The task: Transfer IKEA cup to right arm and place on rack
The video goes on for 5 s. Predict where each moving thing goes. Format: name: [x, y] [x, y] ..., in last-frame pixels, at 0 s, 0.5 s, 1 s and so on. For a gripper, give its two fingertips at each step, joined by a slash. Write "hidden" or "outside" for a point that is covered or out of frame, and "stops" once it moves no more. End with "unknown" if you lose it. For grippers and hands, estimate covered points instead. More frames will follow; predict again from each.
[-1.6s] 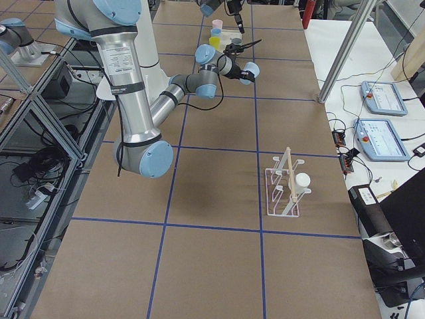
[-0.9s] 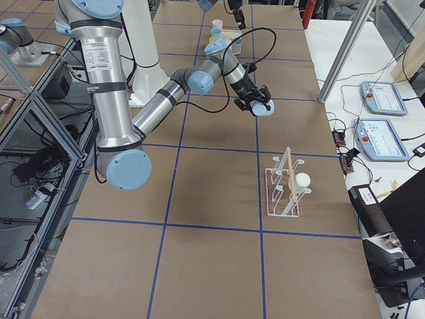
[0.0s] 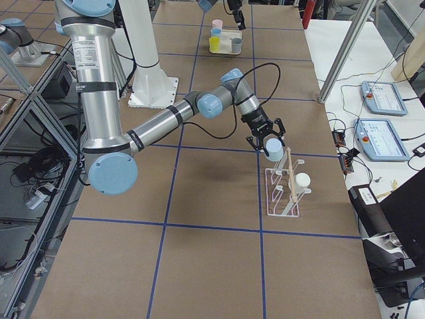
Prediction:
light blue cup: [274, 150] [277, 158] [280, 166] [282, 166] [285, 166] [286, 166] [284, 167] [283, 169] [282, 170] [281, 173] [281, 176]
robot's right gripper: [270, 156]/[284, 147] [274, 165]/[287, 156] [276, 172]/[290, 163] [280, 173]/[293, 164] [282, 172]/[295, 163] [282, 170]/[295, 161] [280, 172]/[293, 163] [279, 174]/[292, 166] [278, 175]/[291, 167] stops

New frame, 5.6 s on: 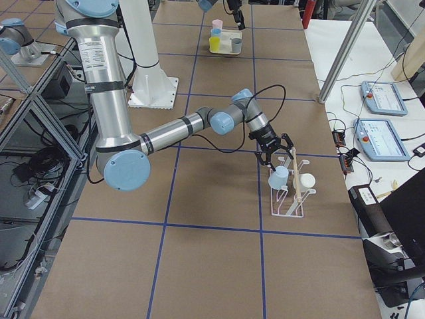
grey cup: [236, 46] [236, 46] [236, 46] [236, 46] [236, 45] [236, 45] [236, 44] [235, 39] [235, 30] [234, 20] [233, 17]
robot's left gripper: [244, 29]/[242, 30] [244, 22]/[240, 25] [247, 17]/[242, 23] [249, 27]/[244, 32] [245, 33]/[241, 39] [243, 37]/[240, 41] [242, 40]/[241, 41] [239, 38]/[239, 38] [241, 25]/[241, 25] [238, 19]/[238, 18] [236, 16]/[236, 16]
robot's right gripper: [275, 170]/[292, 159] [266, 146]/[284, 137] [246, 121]/[262, 121] [239, 97]/[251, 101] [239, 94]/[251, 99] [239, 95]/[251, 100] [239, 95]/[251, 100] [239, 95]/[251, 100] [238, 92]/[250, 97] [233, 77]/[246, 81] [222, 65]/[236, 69]

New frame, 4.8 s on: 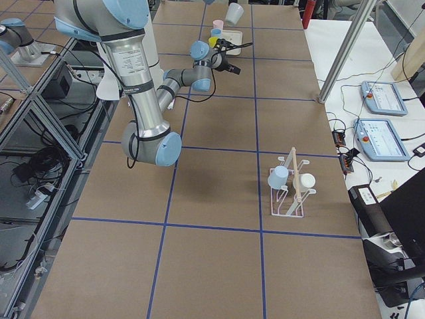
grey cup: [234, 14] [233, 24] [232, 34] [231, 38] [230, 40] [228, 42] [227, 43] [227, 44] [227, 45] [228, 47] [229, 48]
robot's left gripper: [237, 15]/[237, 15] [235, 26]/[235, 26] [233, 36]/[233, 36] [233, 40]/[233, 40] [232, 41]/[232, 41] [230, 42]/[230, 42] [228, 45]/[228, 45] [227, 47]/[227, 46] [227, 47]/[227, 47] [227, 47]/[228, 44] [230, 42]/[231, 36]
robot's right gripper: [226, 68]/[239, 73] [218, 59]/[231, 62] [217, 55]/[231, 58] [217, 53]/[230, 56] [217, 53]/[231, 55] [217, 53]/[231, 56] [217, 52]/[230, 55] [217, 51]/[230, 54] [220, 51]/[230, 53] stops

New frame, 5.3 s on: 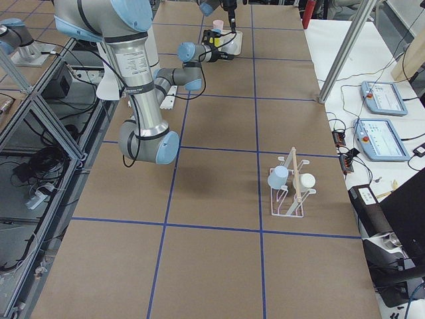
grey cup: [230, 49] [244, 63] [255, 84] [265, 106] [268, 126] [268, 141] [272, 143] [275, 145] [278, 149] [281, 153] [281, 157]
robot's right gripper: [224, 55]/[233, 57] [238, 69]/[247, 70] [252, 89]/[263, 88] [261, 110]/[275, 104] [263, 136]/[277, 128] [262, 148]/[276, 140] [268, 150]/[281, 142] [270, 151]/[284, 143] [274, 157]/[287, 148] [278, 160]/[291, 151] [279, 164]/[292, 155]

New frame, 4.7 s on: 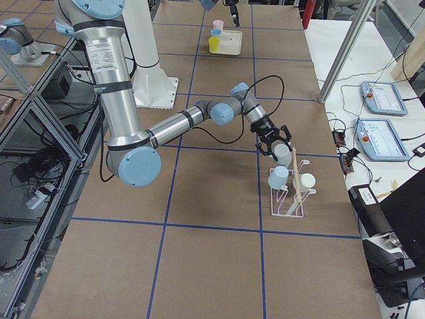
grey cup: [282, 155] [281, 158] [280, 161] stops
robot's left gripper: [239, 27]/[237, 23] [239, 27]/[237, 23] [239, 27]/[237, 23] [239, 27]/[237, 23] [239, 26]/[236, 24] [241, 20]/[235, 22] [237, 11]/[231, 16] [231, 11]/[225, 17] [226, 13]/[221, 18] [225, 15]/[220, 20] [225, 18]/[220, 22]
robot's right gripper: [278, 161]/[291, 152] [280, 164]/[293, 156] [280, 164]/[293, 156] [280, 163]/[294, 154] [283, 149]/[297, 139] [268, 128]/[282, 121] [251, 98]/[264, 99] [242, 83]/[253, 88] [240, 83]/[250, 88] stops

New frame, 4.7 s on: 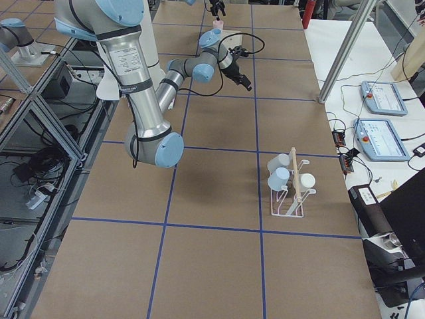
pink cup: [218, 27] [218, 27] [218, 27] [217, 27] [219, 23] [225, 16] [232, 9] [236, 10] [236, 22] [234, 30] [231, 36]
robot's left gripper: [225, 16]/[220, 21] [225, 20]/[220, 23] [223, 23]/[222, 24] [221, 24]/[221, 24] [223, 19]/[223, 19] [230, 10]/[230, 10] [235, 3]/[235, 3] [238, 5]/[238, 5] [236, 23]/[236, 23] [234, 33]/[234, 32] [230, 37]/[230, 37]
robot's right gripper: [240, 85]/[250, 90] [240, 86]/[250, 91] [239, 86]/[250, 91] [239, 86]/[250, 91] [239, 86]/[250, 91] [237, 82]/[248, 87] [232, 72]/[243, 78] [225, 63]/[237, 67] [222, 58]/[234, 61] [220, 54]/[233, 56] [220, 51]/[233, 53]

